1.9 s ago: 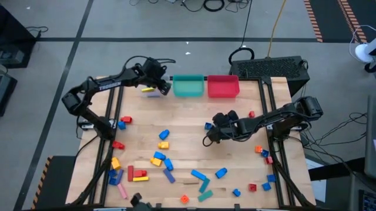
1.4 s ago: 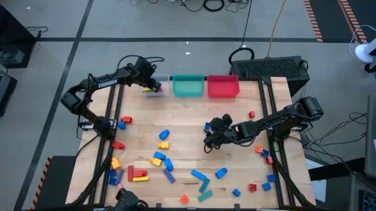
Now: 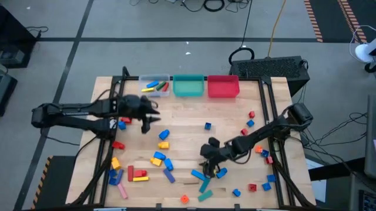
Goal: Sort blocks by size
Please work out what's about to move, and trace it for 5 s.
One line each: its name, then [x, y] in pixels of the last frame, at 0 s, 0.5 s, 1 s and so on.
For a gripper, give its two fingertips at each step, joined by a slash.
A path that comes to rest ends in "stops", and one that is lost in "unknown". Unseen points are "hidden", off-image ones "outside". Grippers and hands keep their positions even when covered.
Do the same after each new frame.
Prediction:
blue plank: [199, 175] [199, 175] [199, 175] [197, 171] [194, 162] [189, 152] [184, 141] [182, 137] [181, 131] [175, 113] [160, 91]
robot's left gripper: [160, 115]/[161, 120] [168, 138]/[167, 145] [175, 148]/[174, 154] [178, 150]/[176, 156] [179, 149]/[178, 155] [180, 137]/[182, 146] [182, 136]/[183, 144] [183, 137]/[183, 140] [183, 132]/[183, 134] [176, 112]/[177, 113] [160, 89]/[161, 89]
robot's right gripper: [199, 165]/[201, 156] [199, 179]/[201, 170] [201, 180]/[203, 171] [202, 174]/[204, 169] [198, 161]/[198, 158] [194, 149]/[195, 146] [188, 141]/[189, 138] [186, 139]/[187, 136] [185, 140]/[188, 134] [191, 139]/[195, 132] [191, 141]/[195, 134]

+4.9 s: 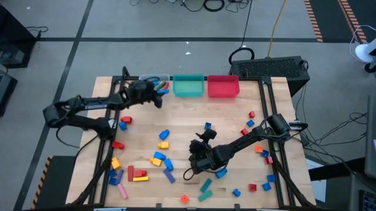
blue plank: [161, 91] [156, 87] stops
natural wood plank: [191, 181] [191, 181] [191, 181] [191, 181] [191, 181] [191, 181] [190, 178] [188, 167] [186, 150] [184, 146] [183, 144]
robot's left gripper: [163, 92]/[164, 93] [153, 86]/[155, 86] [152, 85]/[155, 86] [163, 89]/[166, 92] [171, 117]/[171, 123] [172, 139]/[172, 145] [175, 150]/[175, 156] [177, 149]/[177, 155] [179, 145]/[180, 151] [180, 140]/[182, 148] [181, 143]/[182, 149]
robot's right gripper: [192, 140]/[196, 133] [189, 142]/[193, 135] [188, 145]/[191, 138] [190, 164]/[191, 156] [195, 183]/[195, 173] [195, 183]/[195, 174] [195, 180]/[195, 175] [192, 163]/[193, 160] [191, 150]/[191, 147] [189, 147]/[190, 144] [188, 144]/[189, 141]

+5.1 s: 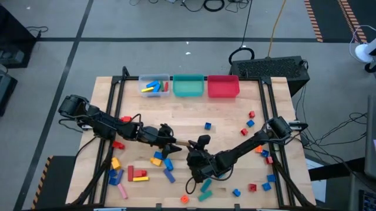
natural wood plank: [183, 143] [183, 143] [184, 136] [182, 124] [167, 97] [156, 86] [154, 84] stops
robot's left gripper: [181, 143]/[182, 149] [181, 143]/[182, 145] [182, 140]/[182, 142] [181, 125]/[182, 126] [166, 97]/[167, 98] [153, 87]/[155, 87] [151, 85]/[156, 87] [164, 93]/[166, 97] [173, 119]/[173, 126] [174, 135]/[174, 143] [179, 141]/[178, 149]
robot's right gripper: [188, 144]/[189, 141] [188, 143]/[189, 141] [188, 142]/[190, 137] [203, 134]/[209, 127] [215, 122]/[220, 117] [206, 120]/[209, 114] [206, 133]/[207, 128] [213, 162]/[212, 157] [212, 177]/[209, 171] [210, 184]/[206, 177] [208, 180]/[207, 177]

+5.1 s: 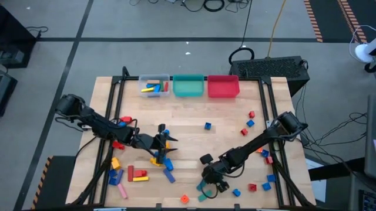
teal plank: [203, 183] [197, 151] [194, 142] [192, 138] [191, 138] [190, 138] [187, 130] [172, 102] [160, 85] [157, 84] hidden
robot's left gripper: [179, 141]/[178, 149] [178, 144]/[177, 152] [181, 139]/[181, 148] [188, 132]/[188, 145] [188, 133]/[189, 142] [188, 136]/[188, 141] [186, 127]/[187, 131] [170, 97]/[172, 100] [158, 83]/[162, 84] [156, 84]/[161, 87] [166, 88]/[170, 92]
robot's right gripper: [207, 178]/[206, 176] [203, 151]/[203, 147] [200, 140]/[200, 136] [198, 138]/[199, 135] [197, 138]/[197, 135] [195, 138]/[196, 135] [196, 138]/[198, 133] [204, 134]/[208, 127] [205, 134]/[209, 127] [204, 138]/[208, 131] [205, 165]/[205, 157]

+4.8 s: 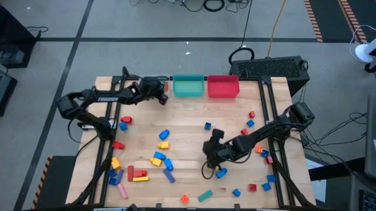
green plank: [205, 196] [205, 196] [205, 196] [205, 196] [201, 188] [194, 169] [192, 156] [192, 152] [192, 151] [182, 132] [173, 112]
robot's left gripper: [161, 87]/[165, 90] [175, 106]/[177, 111] [179, 140]/[179, 147] [180, 154]/[180, 161] [182, 163]/[181, 170] [185, 155]/[186, 163] [188, 148]/[190, 158] [190, 150]/[191, 156] [191, 152]/[191, 154] [192, 146]/[192, 147] [183, 121]/[184, 123]
robot's right gripper: [204, 152]/[205, 144] [207, 182]/[205, 173] [211, 197]/[207, 189] [211, 198]/[208, 190] [206, 190]/[205, 187] [197, 166]/[197, 163] [196, 155]/[197, 152] [196, 153]/[197, 150] [196, 152]/[197, 150] [196, 153]/[198, 147] [200, 150]/[204, 144]

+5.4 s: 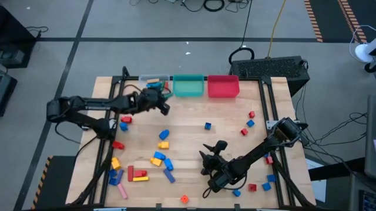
green plank: [165, 96] [162, 94] [158, 92] [154, 90] stops
blue studded block: [168, 164] [168, 164] [168, 164] [168, 164] [168, 164] [168, 164] [168, 164] hidden [180, 161] stops
robot's left gripper: [166, 97]/[167, 98] [155, 86]/[157, 87] [152, 85]/[156, 87] [147, 100]/[151, 104] [149, 123]/[149, 126] [147, 135]/[147, 139] [147, 140]/[147, 144] [151, 146]/[151, 149] [158, 150]/[158, 154] [160, 151]/[160, 155] [165, 151]/[164, 155]
robot's right gripper: [200, 150]/[204, 144] [199, 150]/[202, 145] [193, 149]/[196, 143] [176, 158]/[177, 151] [158, 174]/[157, 166] [149, 179]/[149, 172] [150, 178]/[150, 171] [170, 172]/[170, 165] [178, 174]/[180, 166] [177, 178]/[181, 170] [181, 175]/[184, 168]

